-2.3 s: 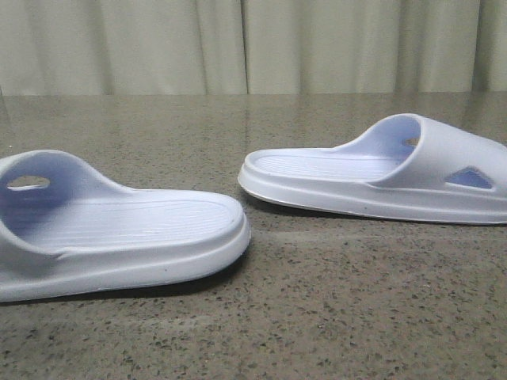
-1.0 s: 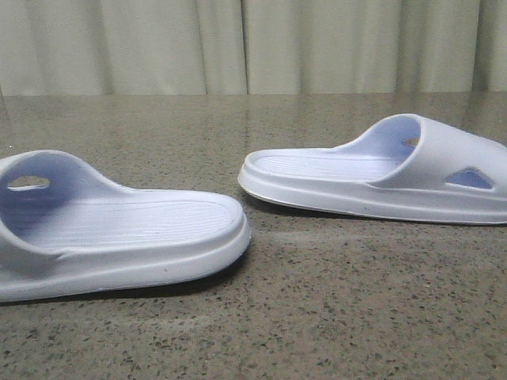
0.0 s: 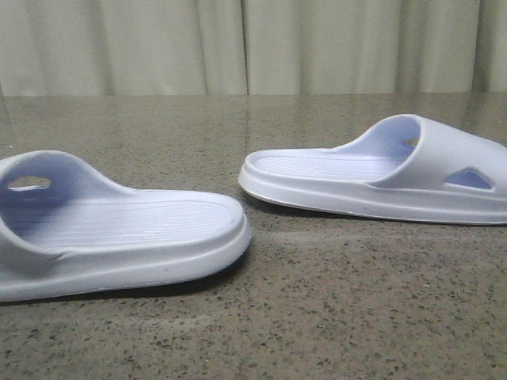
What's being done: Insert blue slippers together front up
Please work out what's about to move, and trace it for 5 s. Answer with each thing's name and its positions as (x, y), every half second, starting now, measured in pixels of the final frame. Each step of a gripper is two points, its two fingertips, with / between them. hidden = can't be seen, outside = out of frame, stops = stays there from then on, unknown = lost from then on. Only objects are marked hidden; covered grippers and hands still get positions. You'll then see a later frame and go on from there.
pale blue slipper: (101, 231) (102, 232) (106, 224) (108, 206) (109, 158) (117, 58) (119, 66) (119, 70) stops
pale blue slipper: (390, 174) (390, 174) (390, 174) (390, 174) (390, 174) (390, 174) (390, 174) (390, 174) (390, 174) (379, 174) (378, 148)
right gripper: outside outside outside outside outside outside outside outside outside (489, 147)/(504, 186) (498, 141)/(505, 159)

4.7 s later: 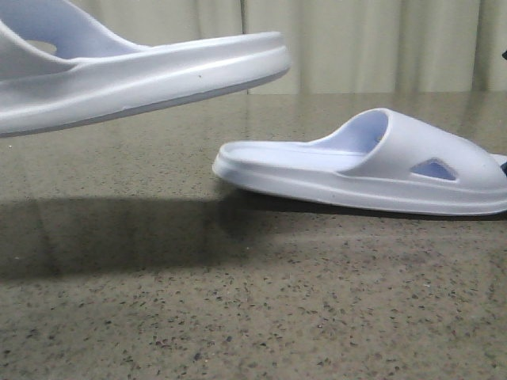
pale blue slipper: (119, 71) (119, 72) (119, 72) (123, 84) (127, 95) (131, 107) (126, 99) (125, 93) (123, 109) (116, 117) (123, 110)
pale blue slipper: (370, 167) (383, 135) hidden hidden hidden (285, 47) (268, 40) (254, 35) (244, 53) (228, 61) (225, 49)
right gripper: (501, 166)/(505, 186) (495, 124)/(505, 141) outside outside outside outside outside (444, 8)/(471, 41) (408, 28)/(439, 62) (366, 33)/(403, 67) (367, 18)/(403, 50)

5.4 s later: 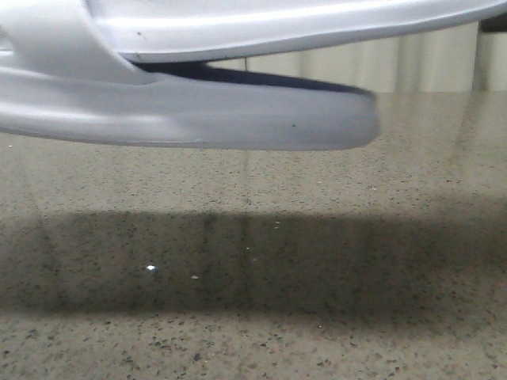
pale blue slipper: (160, 85) (149, 72) (150, 120) (150, 159) (146, 162) (146, 168) (144, 186) stops
pale blue slipper: (265, 17) (202, 14) (251, 78) (287, 131) (278, 141) (275, 147) (269, 153) (262, 149) stops
left gripper: outside outside outside (10, 96)/(2, 111) (15, 98)/(3, 113) (17, 99)/(5, 118) (4, 102)/(1, 148) outside outside outside outside

